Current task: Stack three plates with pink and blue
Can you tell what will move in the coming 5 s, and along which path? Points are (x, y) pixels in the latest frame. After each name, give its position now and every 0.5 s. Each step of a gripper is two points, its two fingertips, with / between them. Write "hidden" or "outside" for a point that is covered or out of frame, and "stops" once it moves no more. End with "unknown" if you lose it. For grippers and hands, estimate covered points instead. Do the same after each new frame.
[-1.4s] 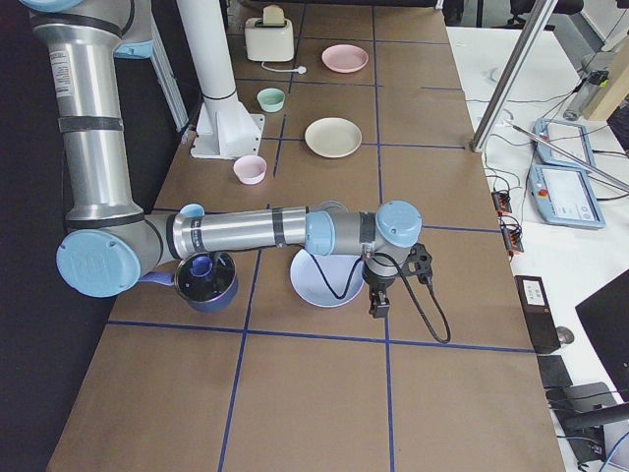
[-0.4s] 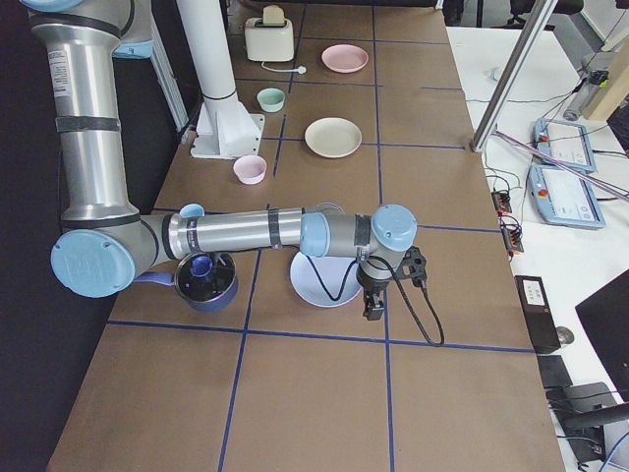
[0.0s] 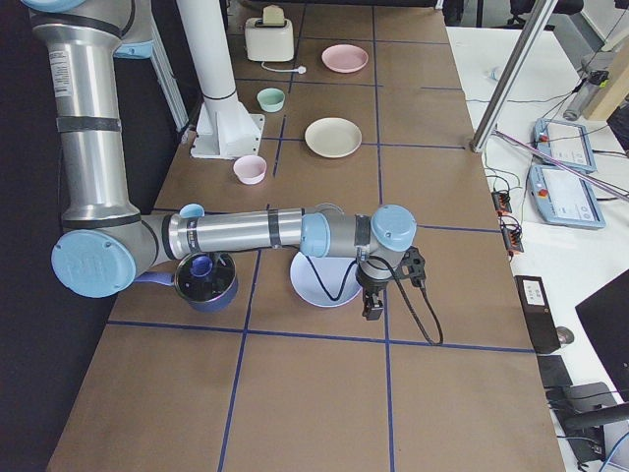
pink plate: (345, 58) (345, 58) (345, 58) (345, 58) (345, 58) (343, 72) (340, 90) (337, 108) (334, 133) stops
left gripper (far arm): outside outside outside (346, 44)/(346, 41) (345, 47)/(345, 44) (344, 62)/(344, 59) (343, 80)/(343, 77) (342, 97)/(342, 95) (334, 112)/(335, 107) (344, 99)/(345, 95) (354, 87)/(354, 83)
right gripper (near arm): (374, 321)/(371, 315) (372, 322)/(370, 316) (370, 324)/(368, 318) (370, 324)/(367, 319) (370, 324)/(367, 319) (370, 322)/(367, 316) (371, 318)/(368, 312) (371, 315)/(369, 309) (371, 315)/(369, 309) (355, 317)/(354, 311) (340, 320)/(340, 313)

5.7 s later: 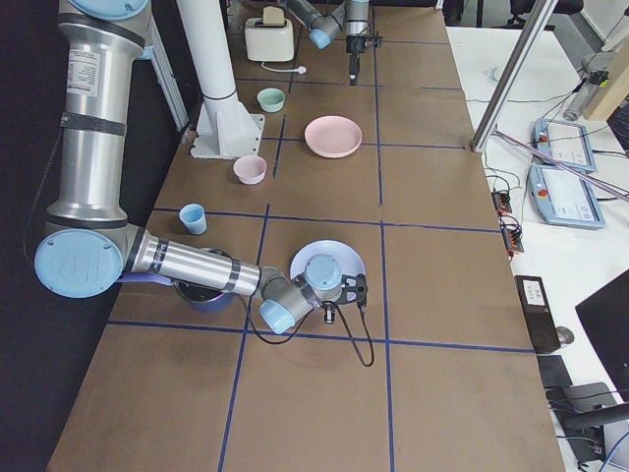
blue plate: (327, 274) (331, 258) (334, 240) (336, 186) (339, 133) (338, 125) (336, 127) (334, 129) (334, 132) stops
left gripper (far arm): (353, 85)/(353, 81) (352, 83)/(352, 79) (352, 81)/(352, 78) (354, 78)/(354, 74) (356, 74)/(356, 70) (357, 74)/(357, 70) (357, 74)/(357, 70) (358, 68)/(358, 64) (364, 48)/(364, 44) (370, 29)/(370, 25) (372, 19)/(372, 15)
right gripper (near arm): (329, 324)/(329, 317) (333, 303)/(333, 297) (336, 281)/(336, 276) (338, 221)/(338, 217) (339, 162)/(339, 158) (336, 153)/(336, 149) (333, 155)/(333, 151) (336, 170)/(335, 166) (354, 213)/(353, 208) (373, 256)/(371, 251) (379, 288)/(377, 282)

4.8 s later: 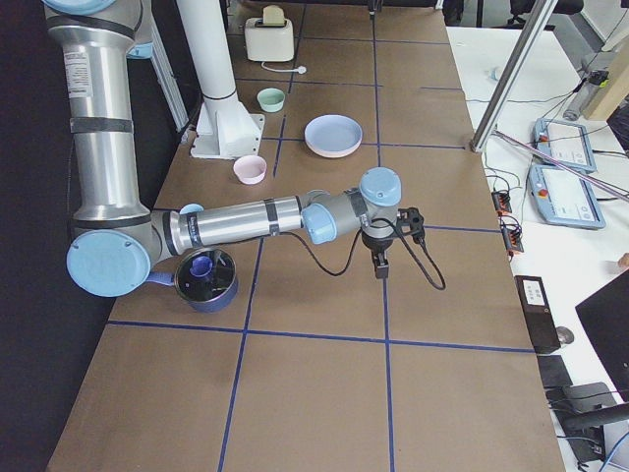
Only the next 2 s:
right gripper (near arm): (382, 278)/(380, 272) (376, 298)/(373, 292) (369, 317)/(366, 311) (364, 332)/(361, 326) (364, 330)/(361, 324)

